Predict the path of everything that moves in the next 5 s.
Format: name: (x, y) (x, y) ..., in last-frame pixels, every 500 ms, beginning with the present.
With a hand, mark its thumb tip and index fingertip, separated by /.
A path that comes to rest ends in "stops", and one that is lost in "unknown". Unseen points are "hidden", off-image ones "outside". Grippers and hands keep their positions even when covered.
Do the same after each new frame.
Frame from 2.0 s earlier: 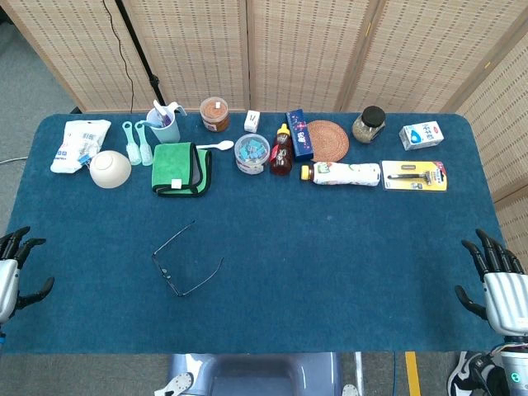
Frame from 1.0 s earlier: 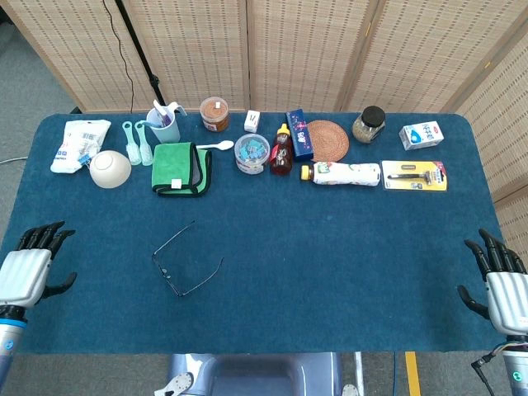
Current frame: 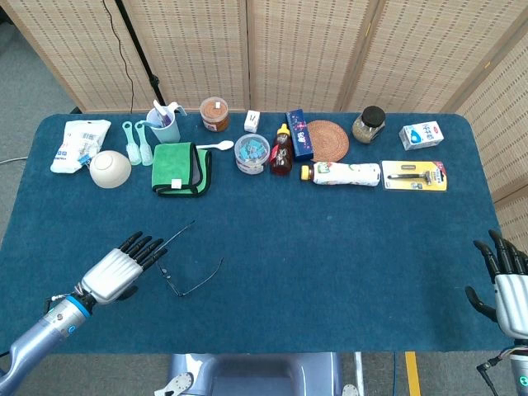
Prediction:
thin-framed eyeglasses: (185, 261) (185, 261) (200, 252) (213, 242) (213, 242) (213, 242) (213, 242) (213, 241) (216, 239) stops
left hand: (138, 287)/(167, 250) (167, 286)/(199, 255) (195, 280)/(226, 248) (217, 268)/(245, 233) (204, 264)/(236, 228) (204, 263)/(238, 241) (212, 261)/(243, 243) (221, 262)/(249, 245) (228, 263)/(252, 243) (230, 263)/(248, 245) (230, 264)/(245, 247)
right hand: (468, 287)/(474, 241) (475, 289)/(483, 242) (484, 291)/(494, 245) (489, 293)/(499, 246) (487, 291)/(498, 245) (490, 291)/(501, 244) (496, 293)/(509, 245) (502, 295)/(517, 247) (506, 295)/(522, 248) (507, 296)/(524, 248) (509, 296)/(526, 249)

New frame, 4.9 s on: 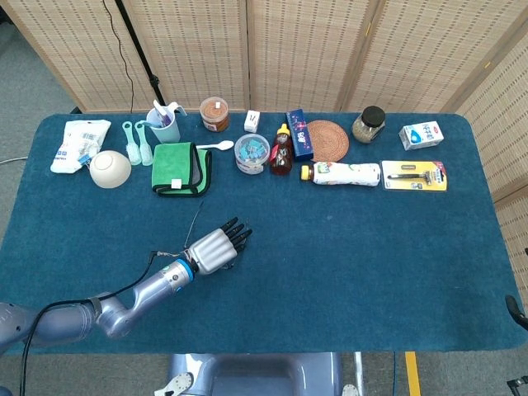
thin-framed eyeglasses: (217, 238) (217, 238) (217, 238) (215, 241) (212, 243) (203, 251) (200, 257) stops
left hand: (230, 264)/(245, 247) (232, 265)/(246, 248) (231, 266)/(244, 249) (224, 269)/(238, 249) (216, 268)/(232, 249) (211, 268)/(228, 249) (210, 266)/(235, 247) (197, 274)/(234, 238) (177, 266)/(199, 213) (175, 270)/(189, 213) (190, 275)/(203, 220)
right hand: (508, 296)/(526, 249) (511, 297)/(526, 250) (512, 298)/(526, 251) (512, 298)/(526, 251) (512, 298)/(526, 251) (512, 298)/(526, 251) (512, 299)/(526, 252) (502, 295)/(518, 247) (493, 293)/(507, 245) (492, 293)/(506, 246) (500, 296)/(515, 249)

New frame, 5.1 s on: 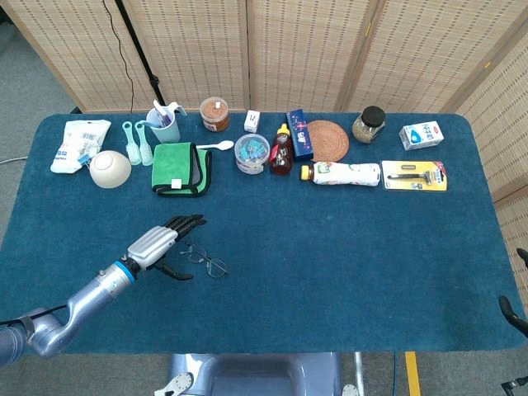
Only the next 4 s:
left hand: (193, 276)/(206, 221) (205, 290)/(224, 237) (211, 299)/(233, 250) (221, 297)/(239, 245) (231, 288)/(241, 235) (233, 286)/(242, 237) (230, 285)/(239, 237) (223, 278)/(232, 227) (180, 269)/(180, 212)
right hand: (502, 297)/(517, 249) (507, 298)/(524, 250) (510, 299)/(526, 252) (510, 299)/(526, 252) (509, 299)/(526, 252) (510, 299)/(526, 252) (509, 299)/(526, 251) (508, 298)/(525, 251) (495, 293)/(509, 245)

